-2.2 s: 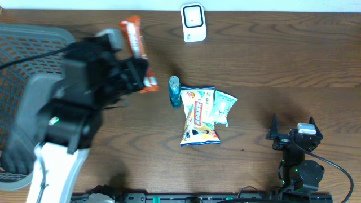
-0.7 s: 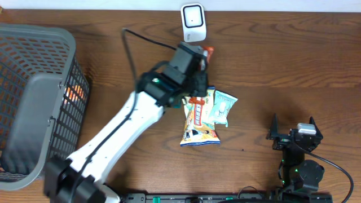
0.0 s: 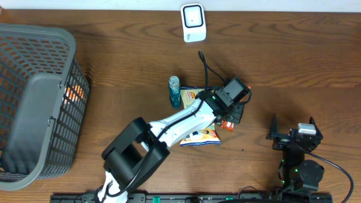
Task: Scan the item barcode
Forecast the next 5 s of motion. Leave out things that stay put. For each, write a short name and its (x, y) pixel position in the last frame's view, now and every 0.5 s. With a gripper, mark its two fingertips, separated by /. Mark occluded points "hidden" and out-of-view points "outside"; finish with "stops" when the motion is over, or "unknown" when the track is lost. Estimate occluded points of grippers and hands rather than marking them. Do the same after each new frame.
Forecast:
robot's left gripper: (233, 113)/(234, 113) (221, 110)/(247, 114) (212, 101)/(241, 105) (199, 97)/(230, 101) (194, 99)/(225, 103) (128, 64)/(159, 54) (20, 91)/(39, 58) (38, 114)/(47, 84) (62, 119)/(66, 93) (72, 115)/(73, 91) (71, 108)/(72, 100)

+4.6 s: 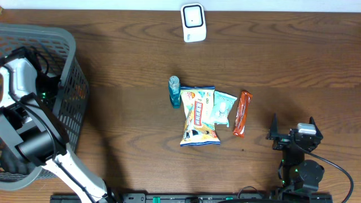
small orange tissue pack: (73, 94) (74, 102) (72, 105) (72, 105) (73, 107) hidden (60, 112) (47, 93) (112, 67) hidden hidden
robot's left gripper: (72, 115)/(74, 91) (70, 108)/(71, 103) (64, 111)/(64, 110) (57, 114)/(62, 88) (69, 118)/(74, 94) (73, 117)/(76, 101) (64, 121)/(67, 111) (34, 93)/(35, 78) (112, 77)/(120, 68) (192, 86)/(204, 83) (219, 111)/(230, 110)

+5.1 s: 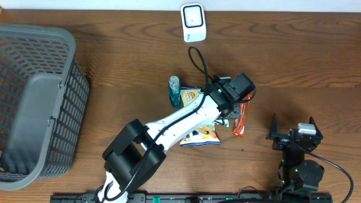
robot's left gripper: (219, 112)/(230, 111) (215, 116)/(235, 107) (201, 60)/(236, 57) outside outside outside/(52, 8) outside/(7, 57) outside/(4, 160) outside outside outside
robot's right gripper: (276, 114)/(309, 117) (276, 114)/(309, 117) (276, 114)/(309, 117) (276, 114)/(309, 117) (276, 114)/(309, 117) (276, 114)/(309, 117) (276, 114)/(309, 117) (276, 114)/(309, 117) (276, 114)/(309, 117) (276, 114)/(309, 117) (275, 112)/(301, 118)

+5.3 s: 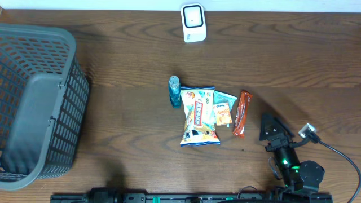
robot's left gripper: outside outside/(49, 197) stops
robot's right gripper: (264, 113)/(272, 118) (245, 124)/(248, 126) (228, 128)/(234, 137) (227, 117)/(233, 128) (221, 113)/(225, 124) (221, 113)/(225, 123) (216, 111)/(220, 121) (222, 113)/(226, 121) (226, 116)/(226, 118) (221, 122)/(221, 122) (217, 128)/(217, 128)

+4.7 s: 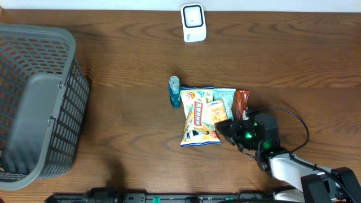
small orange tissue pack: (217, 111) (217, 111) (217, 111) (217, 111) (217, 111) (214, 112) (206, 114) (203, 109) (202, 106) stops
robot's left gripper: (1, 190)/(50, 194) (1, 190)/(50, 194) (1, 190)/(50, 194) (1, 190)/(50, 194) (1, 190)/(50, 194) (1, 190)/(50, 194) (1, 190)/(50, 194) (2, 189)/(50, 194) (11, 172)/(58, 174) (48, 134)/(85, 131) (91, 113)/(119, 113)
robot's right gripper: (217, 127)/(217, 127) (219, 126)/(219, 127) (224, 104)/(240, 105) (215, 108)/(225, 109) (213, 115)/(220, 115) (214, 113)/(215, 113) (206, 115)/(206, 115) (203, 111)/(203, 111) (202, 104)/(202, 104) (202, 108)/(202, 108) (202, 108)/(202, 108)

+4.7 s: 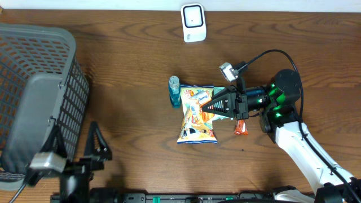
small orange tissue pack: (202, 105) (202, 105) (202, 105) (202, 104) (202, 100) (209, 84) (212, 54) hidden hidden hidden hidden
robot's left gripper: (63, 124)/(95, 120) (102, 112)/(128, 113) (109, 120)/(132, 118) stops
robot's right gripper: (202, 108)/(202, 108) (202, 108)/(202, 108) (202, 108)/(202, 108) (202, 108)/(202, 108) (202, 106)/(202, 106) (210, 83)/(210, 83) (220, 62)/(220, 62) (209, 17)/(209, 17) (201, 18)/(201, 18) (265, 44)/(265, 44) (356, 74)/(356, 74)

